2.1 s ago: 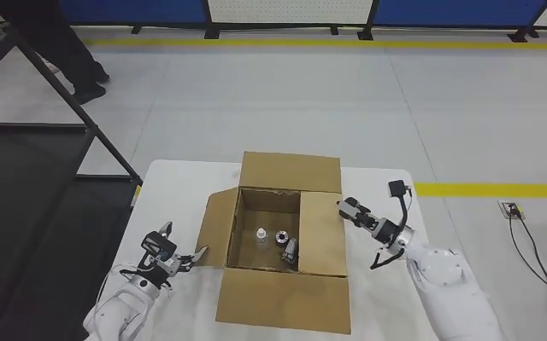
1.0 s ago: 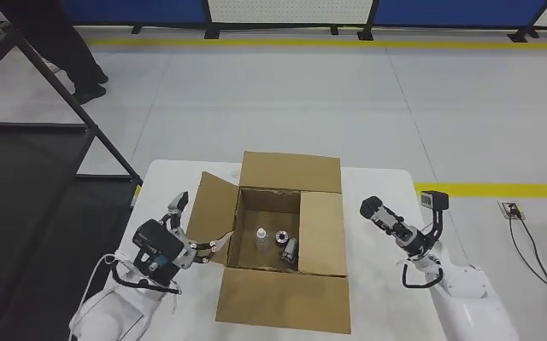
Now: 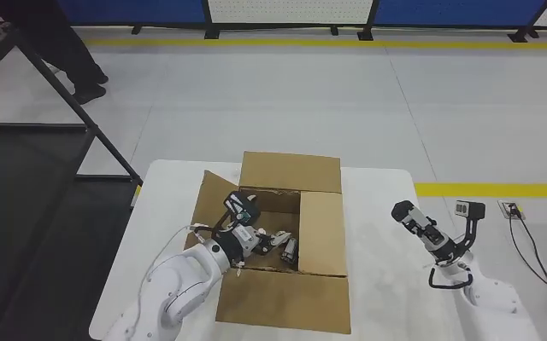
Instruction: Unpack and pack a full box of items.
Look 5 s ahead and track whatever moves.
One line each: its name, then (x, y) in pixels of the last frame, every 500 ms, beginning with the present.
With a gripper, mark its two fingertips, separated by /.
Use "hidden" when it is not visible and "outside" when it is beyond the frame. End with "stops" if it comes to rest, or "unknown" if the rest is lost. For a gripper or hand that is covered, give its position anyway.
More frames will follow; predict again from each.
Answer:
robot's left gripper: (252, 196)/(291, 237) (286, 211)/(319, 238) (293, 231)/(326, 238) (307, 221)/(336, 228) (328, 211)/(361, 228) (359, 218)/(396, 245) (362, 235)/(401, 258) (372, 226)/(411, 249) (349, 172)/(378, 203) (206, 188)/(230, 215) (160, 219)/(180, 239)
robot's right gripper: (413, 210)/(397, 205) (414, 228)/(404, 212) (429, 223)/(418, 209) (433, 219)/(422, 206) (459, 213)/(441, 199) (516, 223)/(489, 210) (510, 223)/(485, 212) (512, 221)/(485, 210) (500, 203)/(476, 191) (375, 217)/(376, 190) (312, 235)/(327, 206)

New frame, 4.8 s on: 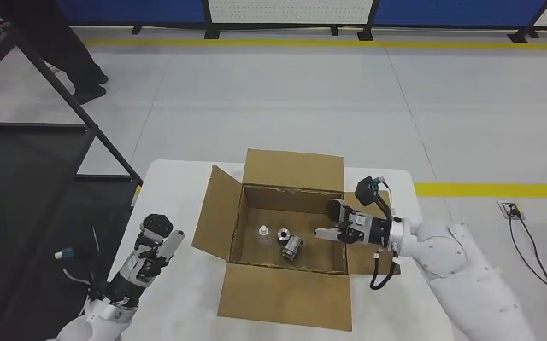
large flanged metal cylinder: (291, 247) (291, 247) (291, 247) (291, 247) (291, 247) (294, 239) (293, 233) (292, 231) (314, 233) (361, 237) (409, 240)
robot's left gripper: (160, 216)/(181, 236) (160, 219)/(180, 239) (126, 220)/(138, 230) (119, 224)/(128, 235) (126, 218)/(138, 229) (126, 216)/(140, 227) (132, 213)/(147, 224) (144, 211)/(162, 222) (148, 212)/(169, 223) (159, 216)/(181, 230) (159, 216)/(181, 230)
robot's right gripper: (316, 235)/(330, 206) (312, 235)/(327, 206) (288, 244)/(313, 209) (279, 259)/(302, 224) (281, 263)/(304, 228) (286, 249)/(297, 232) (289, 235)/(299, 217) (291, 239)/(302, 217) (285, 239)/(296, 217) (382, 200)/(402, 186) (408, 240)/(425, 234)

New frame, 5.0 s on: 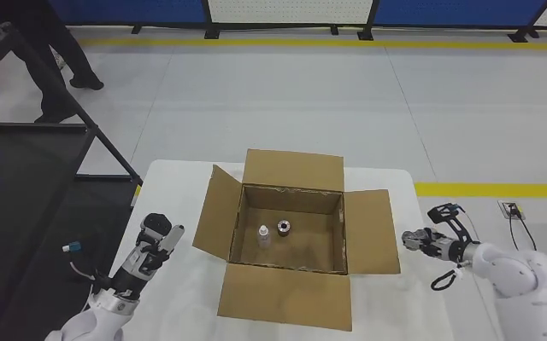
large flanged metal cylinder: (412, 240) (408, 248) (407, 252) (407, 253) (407, 253) (407, 253) (407, 253) (407, 253) (407, 253) hidden hidden
robot's left gripper: (159, 216)/(181, 230) (159, 216)/(181, 230) (159, 216)/(181, 230) (159, 216)/(181, 230) (159, 216)/(181, 230) (159, 216)/(181, 230) (159, 216)/(181, 230) (158, 216)/(179, 229) (128, 219)/(144, 227) (117, 224)/(131, 231) (117, 225)/(130, 231)
robot's right gripper: (406, 241)/(422, 236) (399, 253)/(413, 245) (397, 256)/(411, 247) (398, 259)/(413, 250) (395, 263)/(424, 245) (398, 259)/(427, 241) (400, 254)/(432, 237) (414, 202)/(458, 191) (337, 228)/(375, 186) (277, 229)/(308, 189) (274, 226)/(305, 188)

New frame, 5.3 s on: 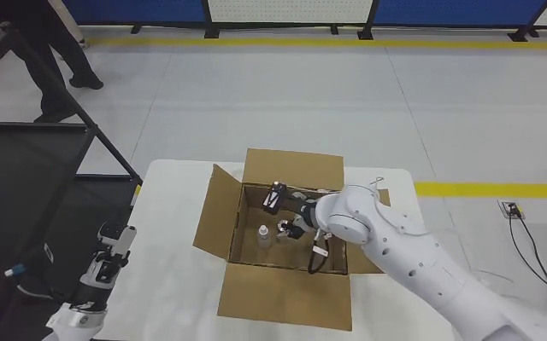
small metal bushing: (284, 228) (284, 228) (283, 228) (283, 228) (285, 226) (287, 219) (284, 216) (288, 220) (295, 225) (306, 226) (364, 232)
robot's left gripper: (117, 224)/(132, 231) (107, 231)/(119, 238) (105, 233)/(118, 241) (101, 233)/(115, 243) (108, 232)/(122, 241) (121, 227)/(138, 237) (125, 223)/(142, 233) (129, 221)/(146, 231) (133, 223)/(150, 231) (137, 223)/(155, 232) (142, 219)/(162, 230)
robot's right gripper: (278, 241)/(299, 198) (274, 253)/(287, 210) (274, 248)/(289, 213) (278, 237)/(283, 225) (283, 234)/(287, 223) (283, 224)/(286, 213) (280, 218)/(283, 205) (284, 226)/(288, 213) (287, 226)/(292, 212) (285, 224)/(290, 209) (371, 237)/(380, 221)

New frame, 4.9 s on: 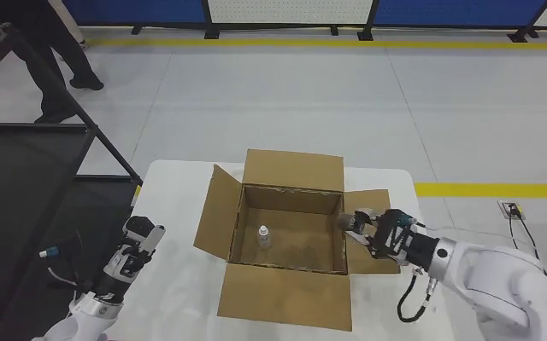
small metal bushing: (347, 223) (430, 272) (415, 279) (411, 278) (411, 277) (411, 277) (411, 277) hidden hidden hidden hidden
robot's left gripper: (142, 219)/(162, 230) (142, 219)/(162, 230) (142, 219)/(162, 230) (142, 219)/(162, 230) (142, 219)/(162, 230) (142, 219)/(162, 230) (142, 221)/(162, 231) (145, 230)/(166, 235) (146, 229)/(167, 234) (135, 230)/(157, 233) (135, 230)/(157, 233)
robot's right gripper: (345, 230)/(352, 214) (428, 276)/(440, 266) (412, 281)/(422, 273) (407, 279)/(418, 272) (401, 280)/(424, 264) (419, 239)/(471, 204) (325, 252)/(351, 196) (264, 243)/(285, 196) (263, 244)/(286, 198) (255, 255)/(272, 211) (257, 245)/(266, 225)

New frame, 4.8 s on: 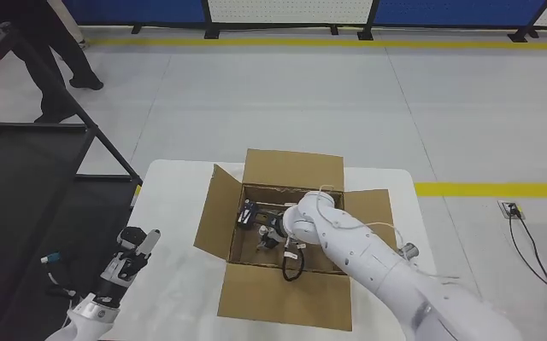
small clear bottle with white cap: (264, 237) (266, 229) (273, 226) (291, 233) (319, 224) (413, 232) (411, 273) (409, 290) (406, 291) stops
robot's right gripper: (257, 252)/(271, 216) (257, 233)/(260, 223) (270, 231)/(272, 220) (290, 242)/(293, 229) (308, 225)/(314, 212) (433, 246)/(443, 236) (407, 293)/(414, 283) (404, 293)/(411, 285) (403, 293)/(409, 285) (399, 298)/(412, 280) (402, 282)/(419, 257)

